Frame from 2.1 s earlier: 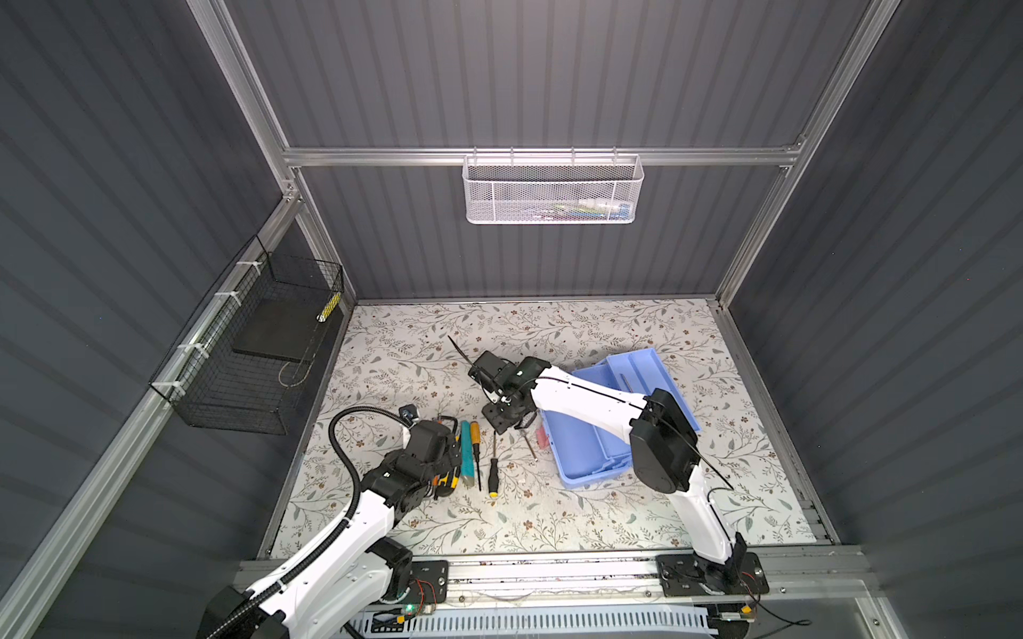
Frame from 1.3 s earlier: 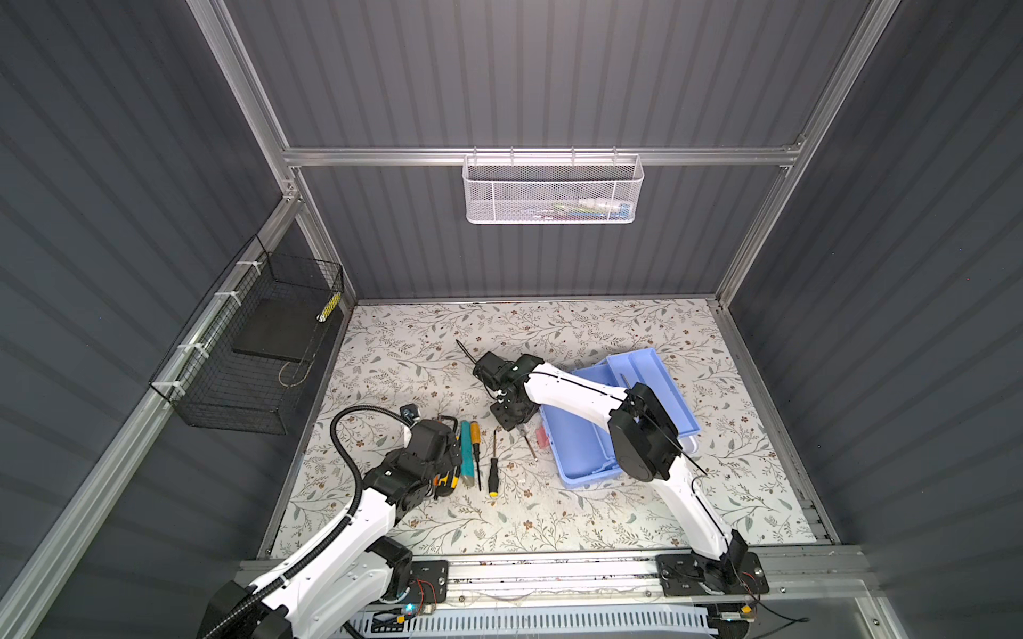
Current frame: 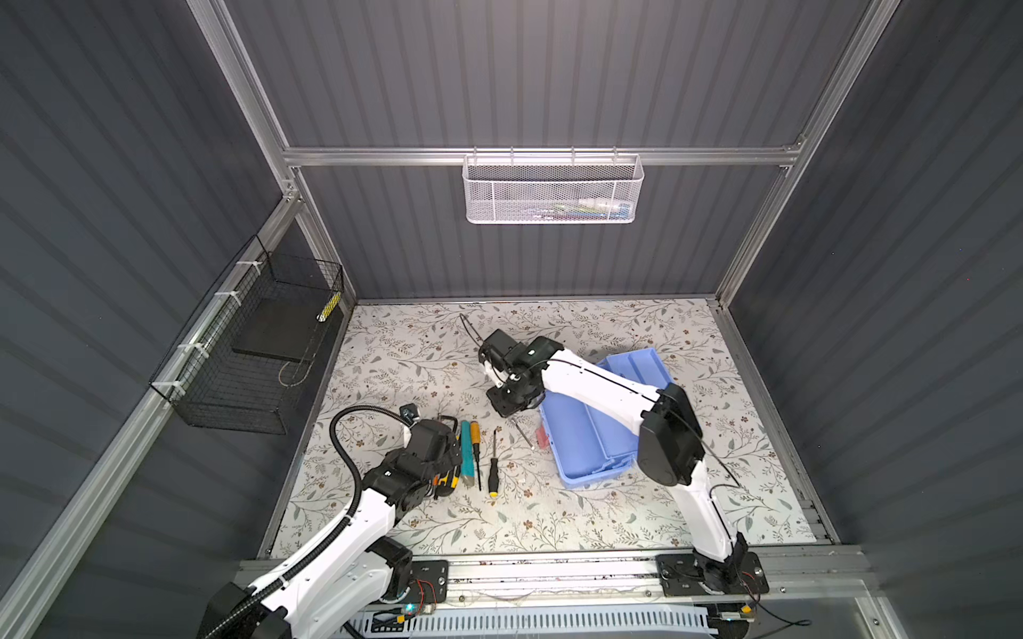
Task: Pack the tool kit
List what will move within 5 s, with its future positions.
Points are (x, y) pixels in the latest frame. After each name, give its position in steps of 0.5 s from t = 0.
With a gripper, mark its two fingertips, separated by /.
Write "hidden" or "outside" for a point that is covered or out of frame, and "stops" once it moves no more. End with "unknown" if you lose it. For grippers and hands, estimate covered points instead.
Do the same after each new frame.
small clear-handled screwdriver: (515, 423) (587, 411) (659, 398) (649, 403) stops
robot's right gripper: (500, 410)/(505, 406) (583, 367)/(590, 365) (645, 376)/(652, 374) (637, 384)/(644, 382) (632, 384)/(646, 380) (560, 393)/(576, 387) (494, 459)/(510, 450) (483, 471)/(501, 461) (478, 474)/(498, 463) (485, 484)/(503, 472) (508, 474)/(516, 469)

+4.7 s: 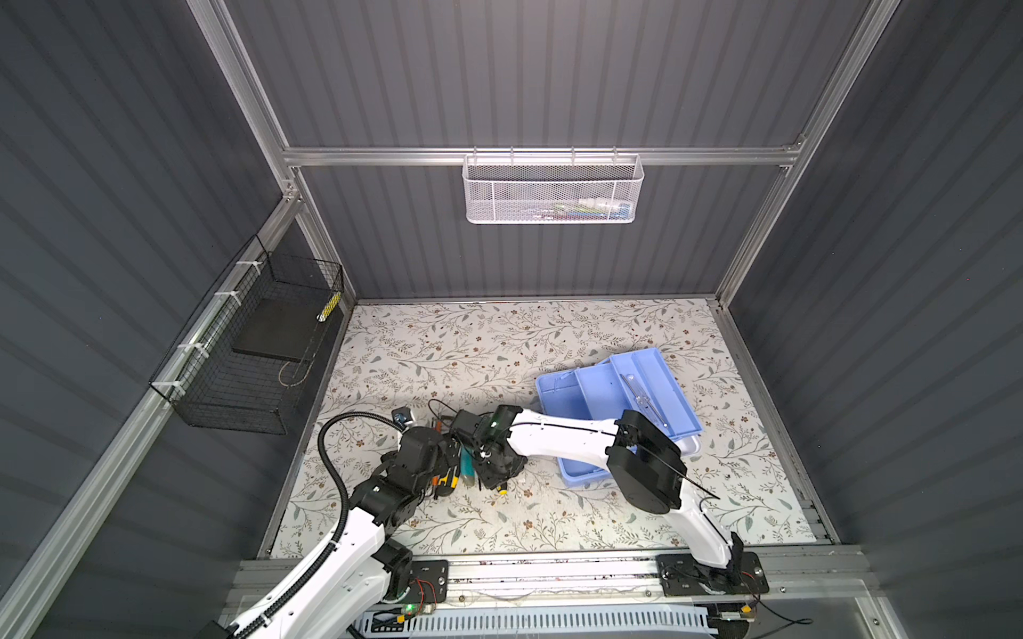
black and yellow screwdriver: (494, 465) hidden hidden hidden hidden (665, 385) stops
robot's right gripper: (491, 481)/(505, 472) (511, 466)/(519, 462) (570, 395)/(579, 391) (666, 381)/(676, 379) (669, 387)/(679, 385) (662, 394)/(671, 391) (659, 398)/(675, 394) (624, 375)/(644, 371) (499, 434)/(516, 425) (467, 437)/(482, 428) (468, 433)/(482, 425)

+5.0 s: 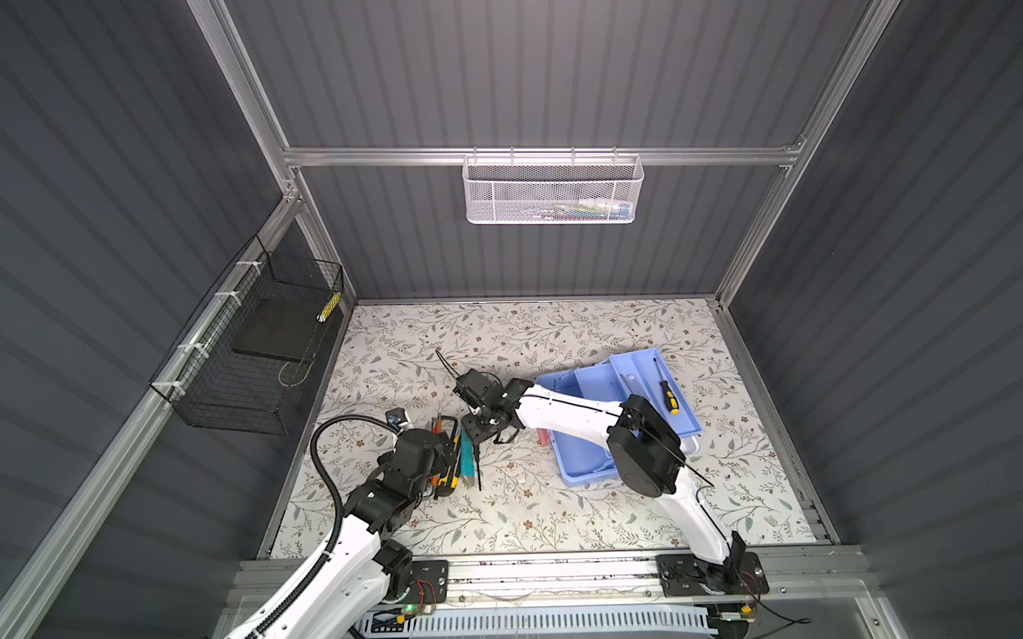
orange-handled screwdriver: (476, 452) (484, 448) (491, 445) (506, 436) (532, 419) (562, 403) (610, 393) (664, 395) stops
robot's left gripper: (403, 450)/(444, 435) (404, 450)/(444, 435) (405, 451)/(446, 437) (408, 451)/(448, 438) (416, 455)/(457, 445) stops
robot's right gripper: (468, 433)/(482, 425) (471, 436)/(481, 430) (477, 434)/(485, 430) (485, 416)/(492, 412) (528, 389)/(537, 386) (543, 392)/(551, 390) (602, 370)/(611, 369) (657, 381)/(666, 381) (652, 385)/(662, 384) (655, 377)/(664, 375) (646, 379)/(659, 377)

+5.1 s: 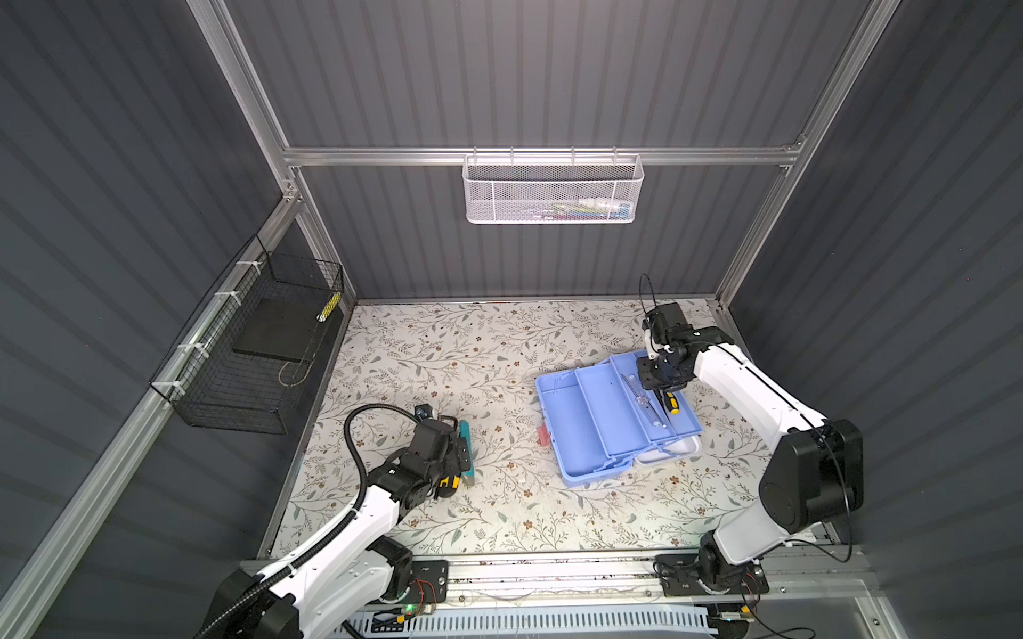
teal utility knife: (467, 452) (467, 452) (467, 452) (467, 452) (467, 452) (469, 451) (474, 450) (478, 448) (480, 447) (483, 447) (493, 446)
yellow and black utility knife: (451, 466) (451, 466) (451, 466) (451, 466) (451, 466) (455, 466) (462, 466) (469, 465) stops
robot's left gripper: (423, 453)/(463, 446) (428, 450)/(468, 443) (429, 448)/(469, 442) (425, 451)/(465, 444) (414, 458)/(453, 441) (423, 475)/(458, 453) (442, 462)/(475, 443) (412, 445)/(451, 425) (395, 456)/(437, 438) stops
robot's right gripper: (644, 380)/(660, 378) (645, 366)/(666, 365) (631, 395)/(651, 394) (573, 403)/(591, 399) (524, 420)/(540, 415) (513, 428)/(528, 422) (512, 428)/(528, 422) (491, 438)/(508, 429) (473, 453)/(491, 442) stops

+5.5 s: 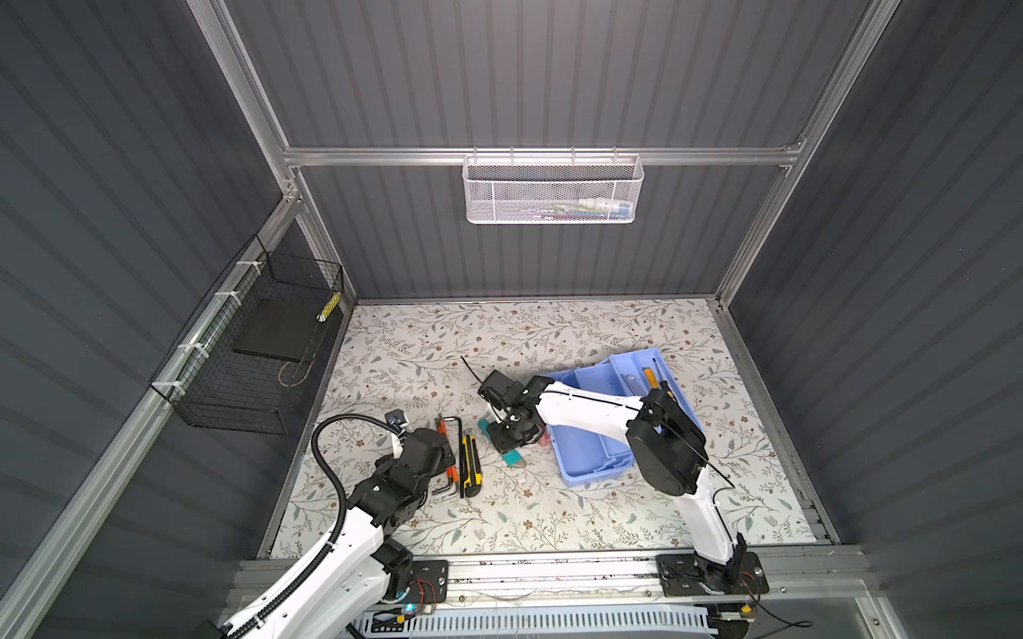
teal utility knife: (502, 446) (502, 446) (502, 443) (503, 440) (509, 421) (555, 400) (601, 401) (608, 405) stops
robot's right gripper: (495, 449)/(507, 442) (496, 454)/(513, 442) (499, 454)/(511, 444) (499, 450)/(509, 443) (500, 429)/(511, 422) (549, 406)/(561, 402) (599, 406)/(611, 404) (601, 412)/(613, 410) (599, 415)/(612, 412) (592, 411)/(609, 407) (539, 427)/(558, 419)

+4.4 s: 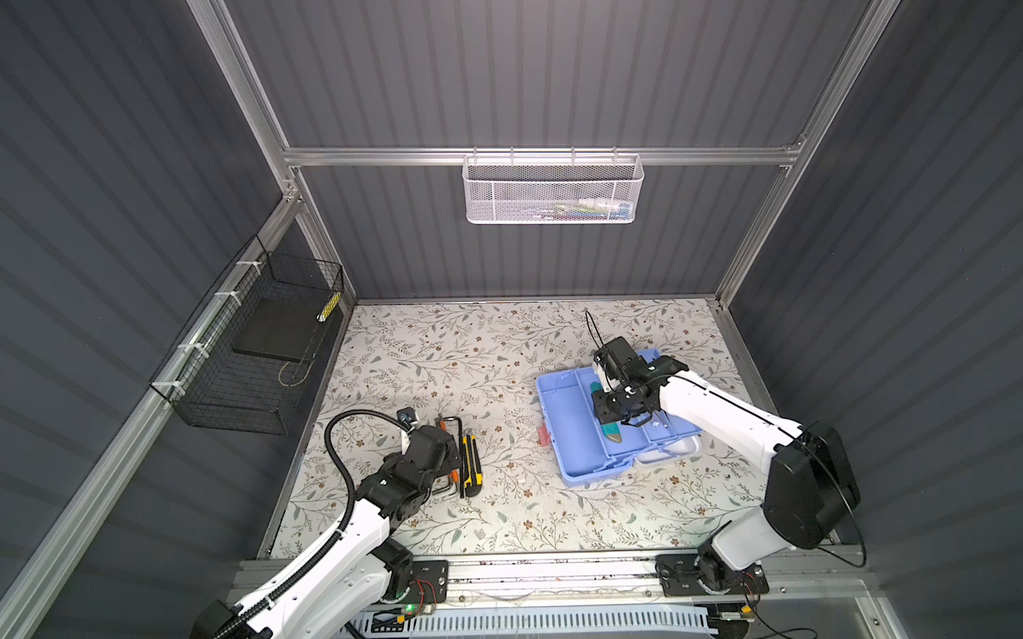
yellow and black utility knife: (472, 465) (472, 465) (472, 465) (472, 465) (477, 465) (490, 464) (497, 463) (498, 462) (499, 460) (504, 452) (542, 421)
robot's right gripper: (595, 413)/(612, 409) (558, 419)/(577, 413) (481, 446)/(500, 437) (477, 465)/(492, 455) (472, 464)/(486, 454) (491, 459)/(505, 448) (489, 454)/(508, 440) (492, 473)/(512, 458) (494, 471)/(509, 460) (499, 465)/(513, 456) (536, 426)/(551, 420)

